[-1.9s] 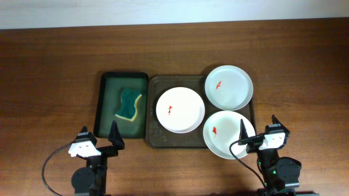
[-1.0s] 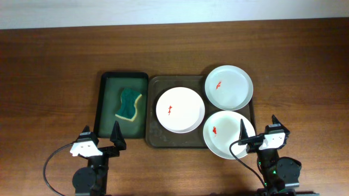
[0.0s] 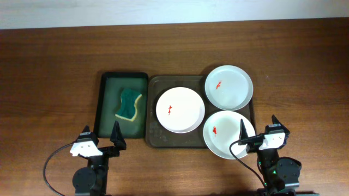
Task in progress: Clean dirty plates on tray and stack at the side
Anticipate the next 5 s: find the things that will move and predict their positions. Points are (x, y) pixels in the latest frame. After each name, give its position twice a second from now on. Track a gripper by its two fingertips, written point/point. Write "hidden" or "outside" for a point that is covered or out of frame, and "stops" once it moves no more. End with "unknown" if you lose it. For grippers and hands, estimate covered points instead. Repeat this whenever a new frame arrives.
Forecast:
robot's left gripper: (89, 126)/(116, 122) (89, 126)/(116, 122) (89, 126)/(116, 122) (89, 126)/(116, 122) (89, 126)/(116, 122) (89, 126)/(116, 122) (89, 126)/(116, 122) (78, 126)/(108, 121) (75, 116)/(109, 111) (95, 109)/(113, 107) (96, 107)/(117, 104)
robot's right gripper: (242, 120)/(271, 116) (242, 120)/(271, 116) (242, 120)/(271, 116) (242, 120)/(271, 116) (242, 120)/(271, 116) (238, 121)/(266, 115) (233, 123)/(259, 115) (241, 121)/(270, 111) (236, 96)/(263, 92) (216, 100)/(232, 100) (204, 99)/(215, 99)

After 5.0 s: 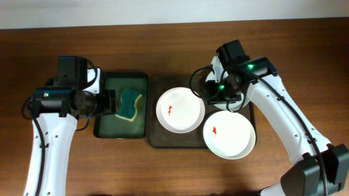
green and yellow sponge: (129, 105) (129, 105) (129, 105) (129, 105) (129, 105) (129, 105) (129, 105) (129, 105) (129, 105) (128, 105) (126, 97)
robot's left gripper: (96, 107)/(117, 104) (96, 107)/(117, 104) (96, 107)/(117, 104) (97, 107)/(117, 104) (97, 107)/(117, 104) (97, 107)/(116, 104) (98, 105)/(116, 102) (115, 96)/(133, 97) (120, 102)/(136, 103) (124, 106)/(135, 107) (129, 103)/(129, 103)
robot's right gripper: (204, 99)/(215, 99) (205, 105)/(213, 106) (203, 107)/(208, 108) (203, 108)/(208, 109) (201, 108)/(201, 108) (200, 107)/(205, 107) (203, 107)/(203, 107) stops

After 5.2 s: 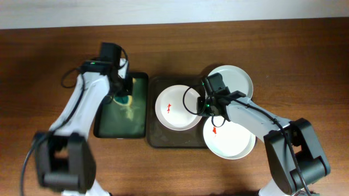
green and yellow sponge: (124, 91) (116, 79) (114, 78) (115, 81) (115, 83) (115, 83) (116, 83) (120, 82) (148, 88) (161, 95) (165, 101)
robot's left gripper: (123, 90)/(123, 90) (112, 77)/(112, 77) (111, 85)/(111, 85) (113, 84)/(113, 84) (113, 84)/(113, 84) (113, 84)/(113, 84) (115, 84)/(115, 84) (121, 86)/(121, 86) (157, 90)/(157, 90) (163, 99)/(163, 99) (169, 107)/(169, 107)
robot's right gripper: (202, 108)/(204, 108) (199, 108)/(207, 109) (199, 108)/(207, 109) (196, 108)/(210, 109) (195, 108)/(211, 108) (202, 108)/(204, 108) (203, 108)/(203, 108) stops

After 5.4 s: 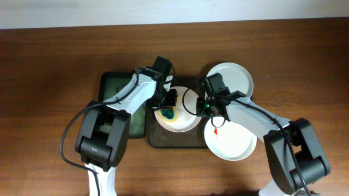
green and yellow sponge: (168, 107) (170, 105) (173, 94) (177, 80) (161, 73) (120, 95) (115, 110) (112, 108) (106, 103) (98, 102) (93, 98)
pale pink plate: (178, 109) (179, 108) (178, 108) (178, 108) (177, 109) (177, 109) (177, 109) (170, 96) (161, 80) (142, 74) (126, 59)
robot's left gripper: (172, 109)/(172, 109) (174, 106)/(174, 106) (178, 100)/(178, 100) (183, 90)/(183, 90) (163, 72)/(163, 72) (120, 101)/(120, 101) (117, 111)/(117, 111) (117, 115)/(117, 115) (110, 100)/(110, 100) (94, 104)/(94, 104) (88, 103)/(88, 103)
robot's right gripper: (201, 109)/(201, 109) (202, 109)/(202, 109) (203, 108)/(203, 108) (203, 107)/(203, 107) (201, 109)/(201, 109) (200, 110)/(201, 110) (200, 110)/(201, 110) (200, 101)/(200, 101) (195, 79)/(195, 79) (164, 69)/(164, 69) (145, 52)/(145, 52)

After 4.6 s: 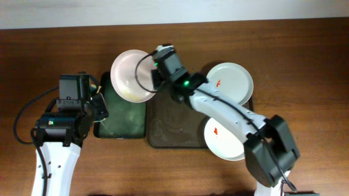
green and yellow sponge: (95, 102) (93, 96) (94, 87) (94, 87) (97, 86) (100, 85) (100, 86) (101, 87) stops
pale pink plate: (135, 76) (123, 54) (131, 53) (135, 63) (206, 71) (296, 83) (291, 101) (292, 97) stops
robot's left gripper: (93, 105)/(93, 105) (88, 99)/(88, 99) (90, 87)/(90, 87) (90, 86)/(90, 86) (92, 86)/(92, 86) (98, 87)/(98, 87) (98, 87)/(98, 87) (98, 89)/(98, 89) stops
robot's right gripper: (159, 70)/(159, 70) (142, 49)/(142, 49) (144, 48)/(144, 48) (152, 57)/(152, 57) (221, 52)/(221, 52) (328, 106)/(328, 106) (305, 111)/(314, 121) (278, 120)/(290, 128) (256, 143)/(264, 147) (250, 143)/(256, 146) (249, 148)/(249, 148)

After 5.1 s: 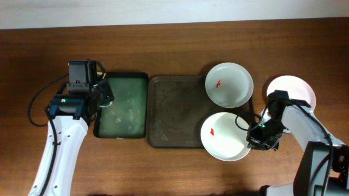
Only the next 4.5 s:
green and yellow sponge: (102, 89) (104, 90) (107, 91) (118, 93) (140, 90) (151, 93) (161, 97) (171, 102) (176, 104) (177, 108)
white plate: (226, 137) (209, 125) (190, 114) stops
robot's left gripper: (99, 92)/(99, 92) (102, 91)/(102, 91) (104, 93)/(104, 93) (113, 95)/(113, 95) (141, 90)/(141, 90) (157, 93)/(157, 93) (168, 98)/(168, 98) (175, 102)/(175, 102) (175, 104)/(175, 104) (179, 109)/(179, 109)
robot's right gripper: (248, 147)/(249, 147) (221, 127)/(221, 127) (213, 120)/(213, 120) (212, 121)/(212, 121) (205, 119)/(212, 121) (209, 116)/(215, 117) (212, 116)/(212, 116) stops

